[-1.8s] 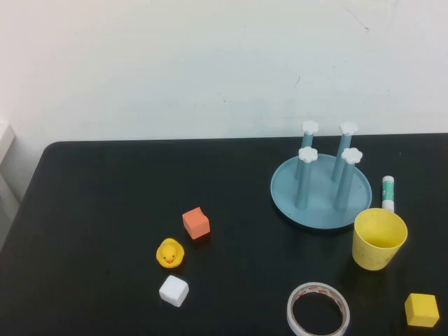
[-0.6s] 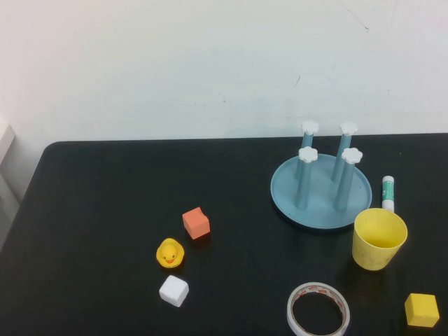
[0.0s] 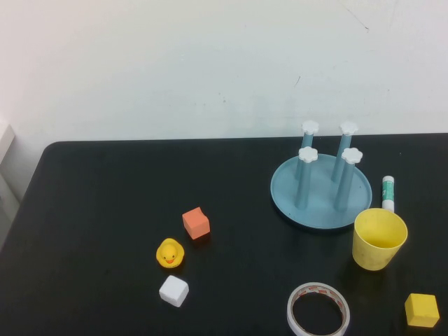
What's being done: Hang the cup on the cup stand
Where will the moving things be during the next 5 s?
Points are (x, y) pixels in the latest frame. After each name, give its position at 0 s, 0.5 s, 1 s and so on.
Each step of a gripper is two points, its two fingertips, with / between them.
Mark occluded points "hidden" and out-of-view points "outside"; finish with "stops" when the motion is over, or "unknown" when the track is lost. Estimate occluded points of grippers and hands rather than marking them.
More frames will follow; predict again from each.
yellow plastic cup: (379, 238) (379, 238) (379, 238) (379, 238) (379, 238) (378, 238) (377, 239) (377, 240) (358, 209) (221, 195) (83, 211)
robot's left gripper: outside outside outside outside outside outside outside outside outside outside (16, 252)/outside
robot's right gripper: outside outside outside outside outside outside (398, 224)/(420, 213) (378, 243)/(397, 233) (383, 200)/(384, 199) (233, 157)/(234, 155) (103, 157)/(104, 155)

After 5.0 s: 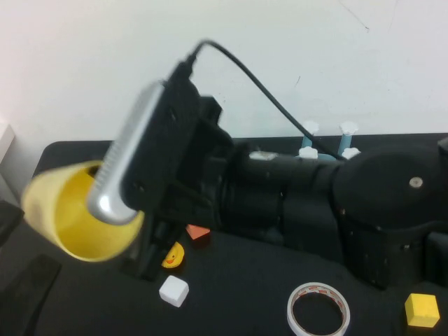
yellow plastic cup: (83, 211) (49, 225) (40, 229) (32, 232) (26, 241) (20, 258) (14, 274) (4, 219) (26, 145) (152, 89) (264, 99)
robot's left gripper: (16, 252)/outside (6, 248)/outside outside outside outside outside outside outside outside outside/(177, 38) (273, 28)/(309, 50)
robot's right gripper: (103, 157)/(104, 155) (55, 175)/(56, 172) (54, 179)/(55, 177) (34, 193)/(35, 190) (24, 201)/(25, 198) outside outside (59, 284)/(59, 209) (311, 302)/(310, 291) outside outside

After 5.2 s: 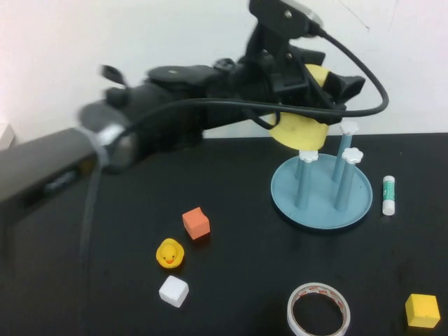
yellow plastic cup: (305, 109) (319, 121) (312, 142) (310, 163) (310, 175) (314, 173) (307, 176) stops
robot's left gripper: (286, 38)/(319, 54) (302, 55)/(330, 69) (294, 80)/(321, 92) (290, 82)/(317, 96) (286, 64)/(322, 84) outside outside outside (78, 266)/(79, 267) outside outside

